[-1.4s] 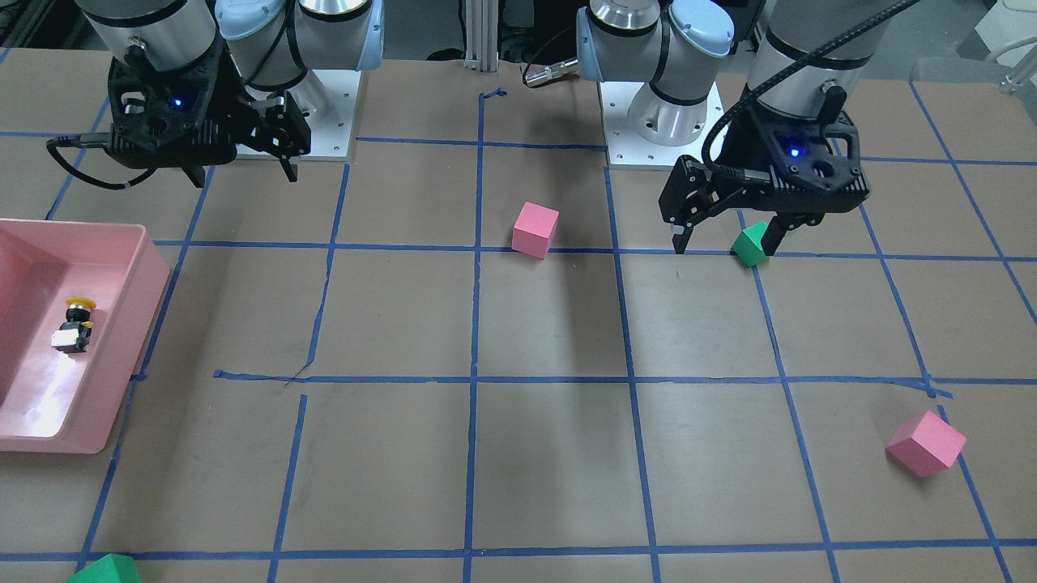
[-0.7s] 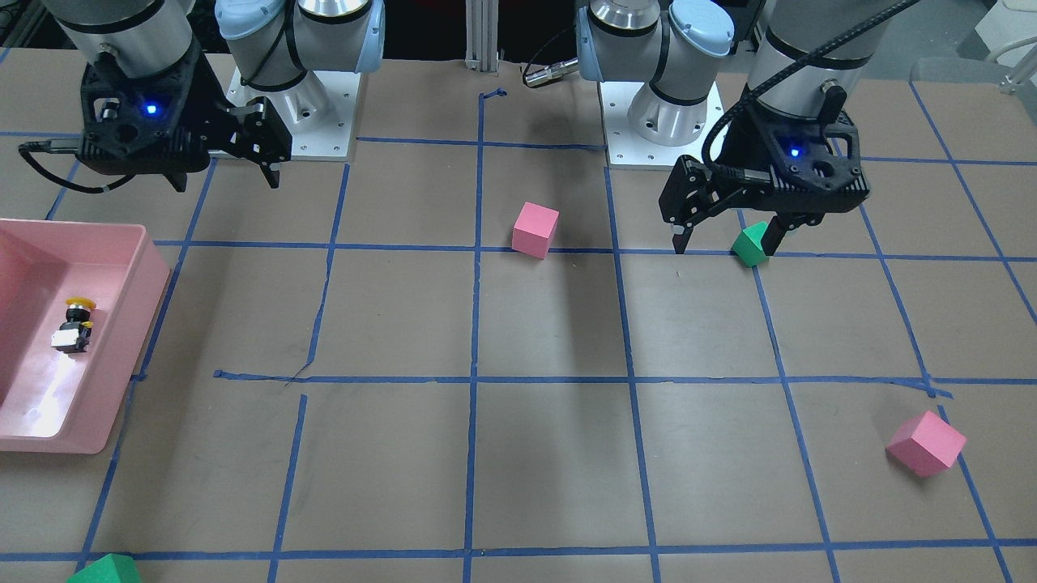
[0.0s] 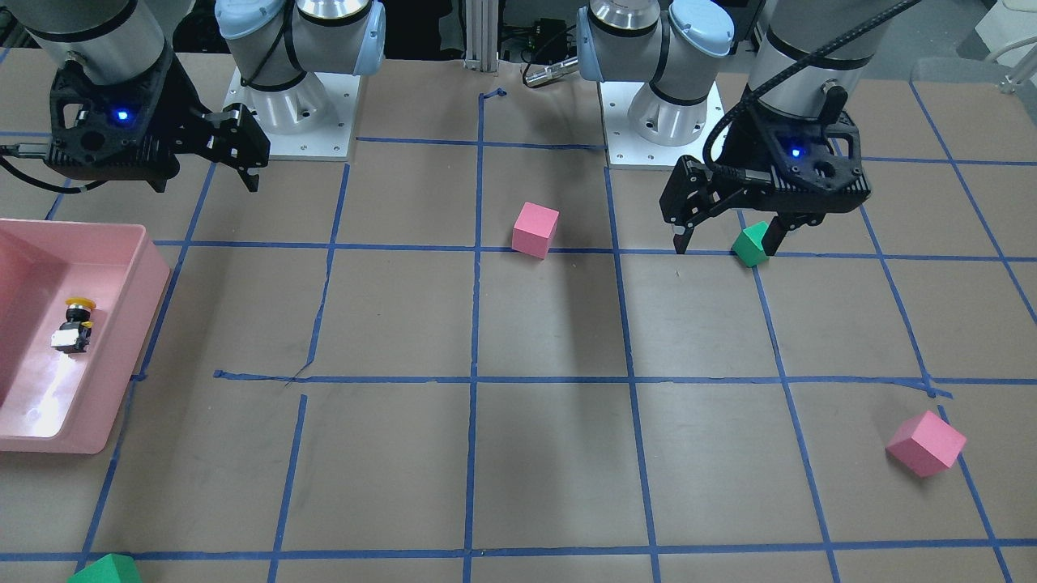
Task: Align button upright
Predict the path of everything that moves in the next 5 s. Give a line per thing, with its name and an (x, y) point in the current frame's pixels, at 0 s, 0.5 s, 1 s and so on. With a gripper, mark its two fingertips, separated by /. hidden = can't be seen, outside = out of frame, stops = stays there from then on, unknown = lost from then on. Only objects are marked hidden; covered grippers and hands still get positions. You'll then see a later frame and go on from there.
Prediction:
robot's right gripper: (251, 186)/(167, 186) (147, 207)/(65, 205) (58, 268)/outside (68, 291)/(7, 281) (97, 305)/(42, 295) (119, 305)/(67, 296) (122, 298)/(95, 294) (58, 282)/(58, 282) (39, 270)/(38, 270) (87, 280)/(48, 273) (106, 286)/(47, 276)

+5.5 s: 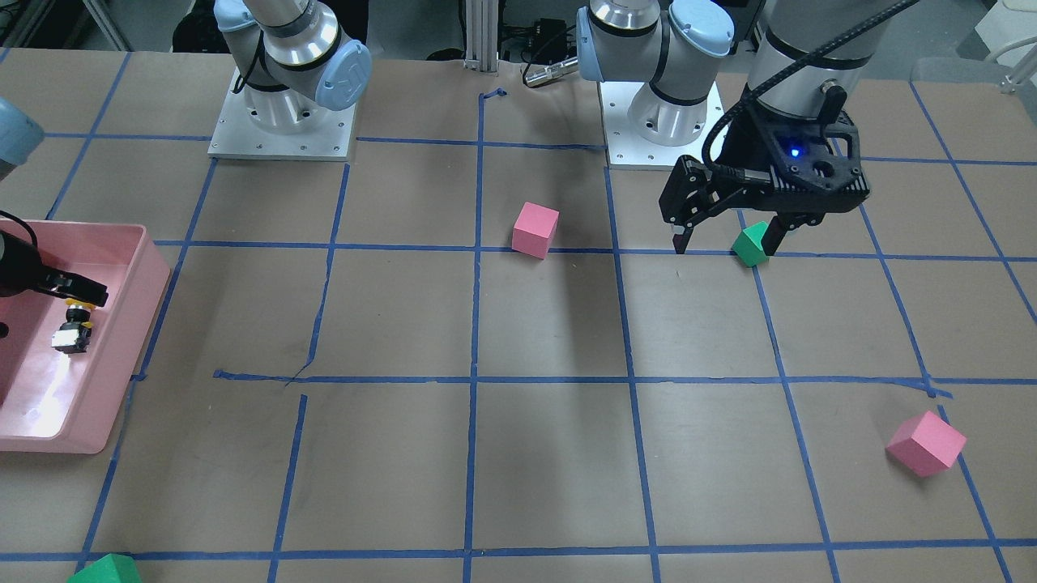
yellow-capped push button: (73, 325) (73, 325) (73, 325) (65, 323) (48, 319) (31, 315) (28, 315) (44, 320) (99, 336) (203, 368) (308, 399)
robot's right gripper: (104, 299)/(46, 285) (95, 315)/(41, 296) (103, 315)/(46, 300) (115, 325)/(60, 312) (113, 323)/(86, 316) (82, 307)/(78, 306) (24, 290)/(19, 289) (30, 288)/(24, 287) (117, 323)/(111, 322) (195, 364)/(189, 363) (316, 393)/(311, 393)

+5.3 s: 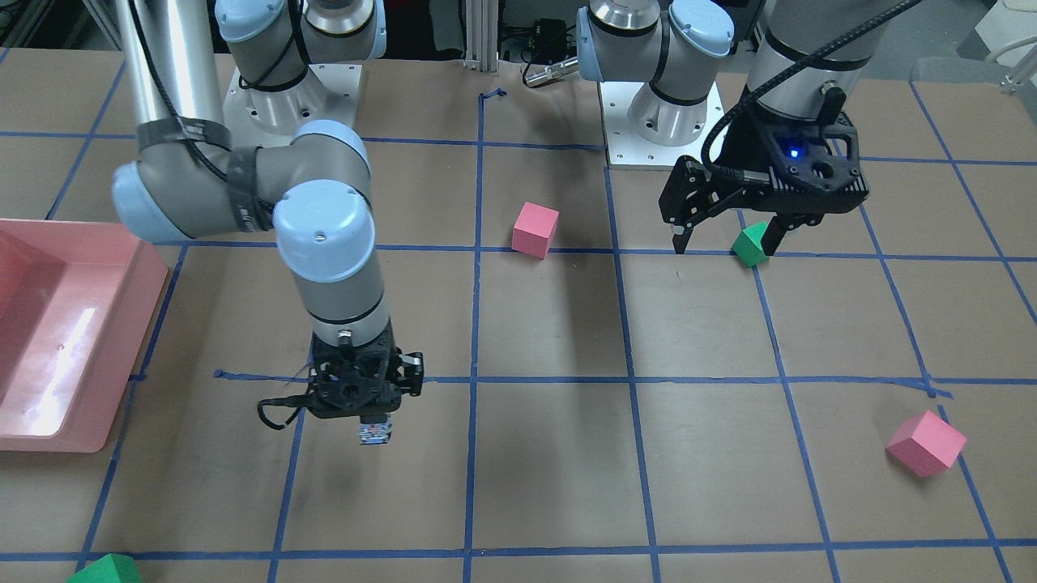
yellow-capped push button: (374, 419) (419, 426) (464, 432) (489, 434) (491, 430) stops
robot's left gripper: (761, 250)/(681, 250) (761, 250)/(681, 250) (762, 250)/(681, 250) (762, 250)/(681, 250) (761, 250)/(681, 250) (760, 250)/(680, 249) (760, 254)/(680, 254) (754, 262)/(674, 261) (714, 297)/(641, 296) (631, 328)/(566, 327) (575, 361)/(516, 364)
robot's right gripper: (382, 404)/(377, 404) (456, 417)/(452, 418) (483, 424)/(478, 425) (493, 425)/(489, 426) (494, 424)/(488, 426) (515, 410)/(479, 420) (530, 394)/(474, 408) (472, 379)/(410, 392) (342, 311)/(269, 317) (295, 248)/(217, 253) (285, 243)/(204, 247)

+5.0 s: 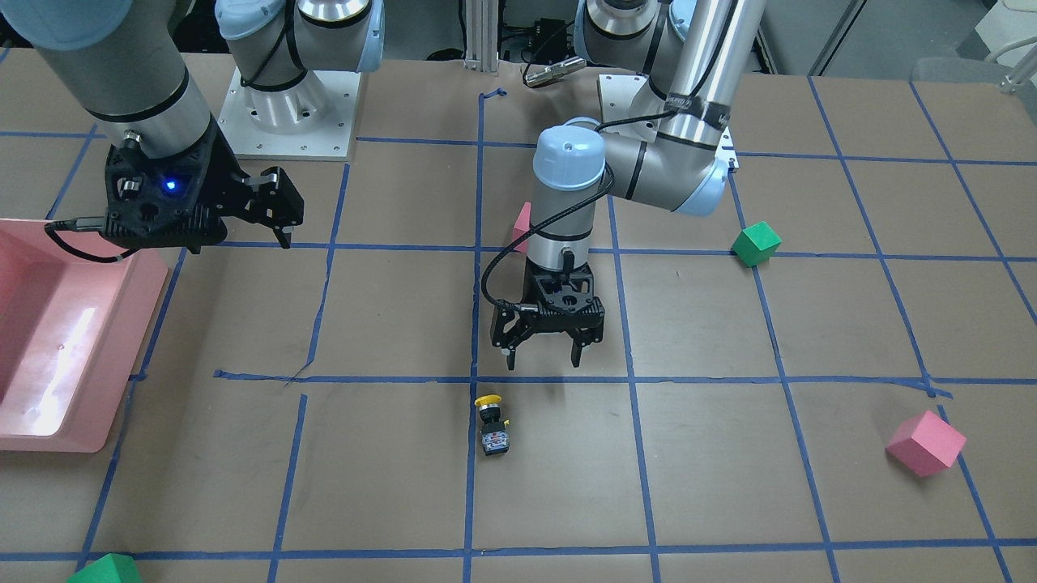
yellow-capped push button: (493, 426) (490, 428) (488, 429) (485, 433) (483, 437) (481, 441) (481, 441) (480, 441) (484, 442) (495, 446) (507, 446)
robot's left gripper: (573, 364)/(513, 368) (541, 398)/(483, 403) (528, 407)/(470, 414) (529, 399)/(468, 404) (527, 407)/(466, 412) (522, 419)/(462, 416) (512, 416)/(455, 406) (506, 419)/(454, 408) (501, 427)/(475, 421) (504, 428)/(478, 424) (528, 427)/(499, 425)

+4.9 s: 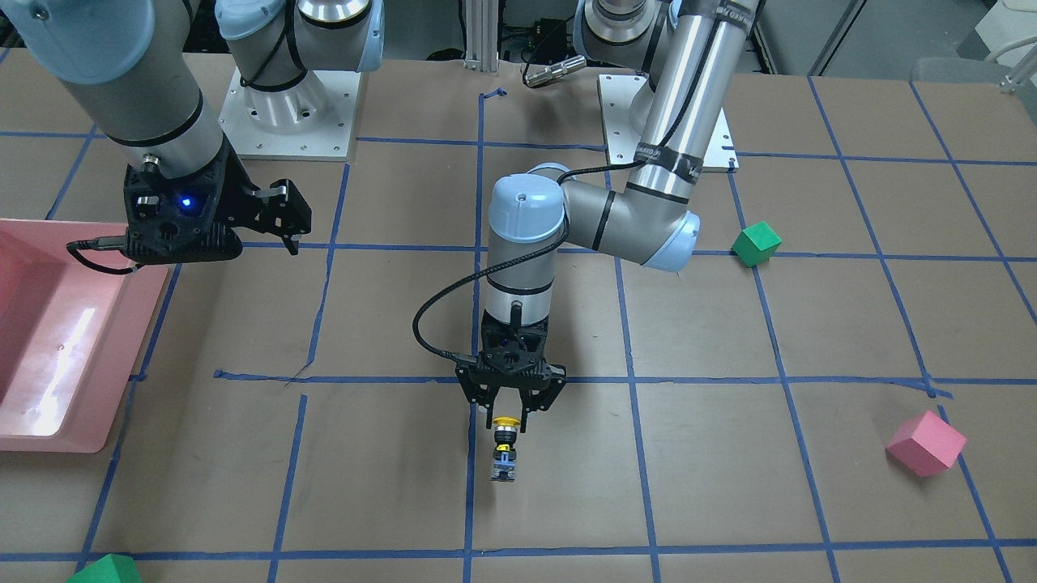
yellow-capped push button: (504, 449) (520, 434) (534, 419) (514, 400) (493, 382) (478, 368) stops
robot's left gripper: (520, 430)/(492, 427) (539, 401)/(510, 404) (536, 383)/(512, 394) (519, 385)/(500, 402) (496, 372)/(481, 393) (474, 346)/(463, 370) (471, 345)/(460, 369) (474, 343)/(461, 372) (499, 349)/(471, 399) (556, 344)/(509, 375) (663, 311)/(596, 314)

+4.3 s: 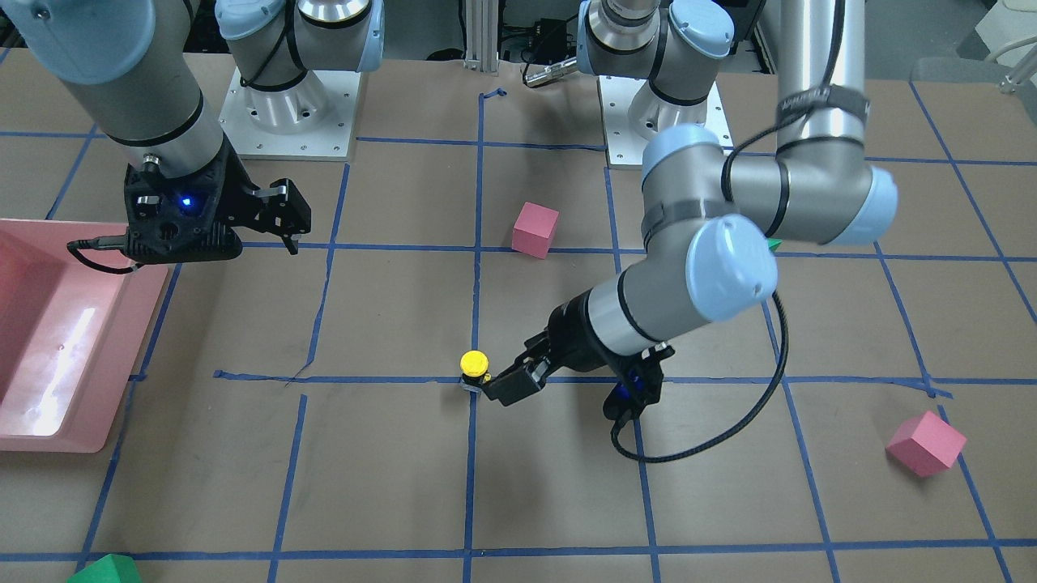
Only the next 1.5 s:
robot's left gripper: (529, 350)/(489, 391) (633, 328)/(571, 338) (717, 263)/(639, 259) (720, 204)/(644, 199)

